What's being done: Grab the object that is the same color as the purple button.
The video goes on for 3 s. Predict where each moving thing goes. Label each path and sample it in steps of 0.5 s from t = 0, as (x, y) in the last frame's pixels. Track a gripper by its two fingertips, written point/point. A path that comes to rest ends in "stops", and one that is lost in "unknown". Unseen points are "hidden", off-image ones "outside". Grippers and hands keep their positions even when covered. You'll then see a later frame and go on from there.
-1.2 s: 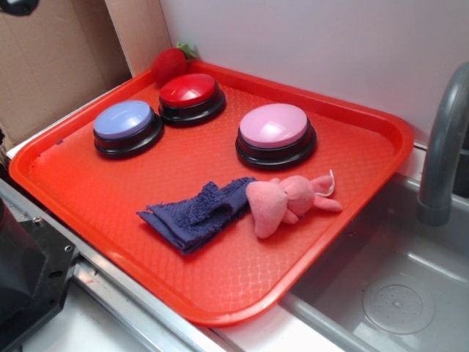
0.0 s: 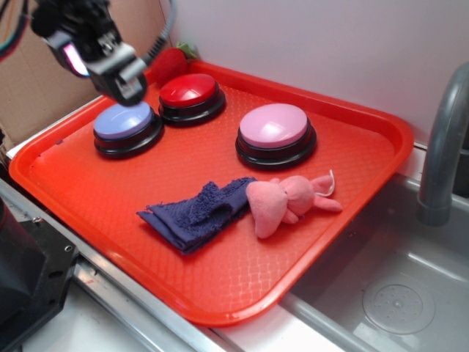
dark purple folded cloth: (198, 214) (198, 214) (198, 214) (196, 211) (192, 205) (188, 199) (186, 196)
robot's right gripper: (88, 60)/(125, 78) (150, 130)/(187, 155) (173, 179)/(211, 209) (177, 193)/(215, 222) (185, 204)/(222, 231) (183, 206)/(211, 224) (159, 177)/(183, 191)

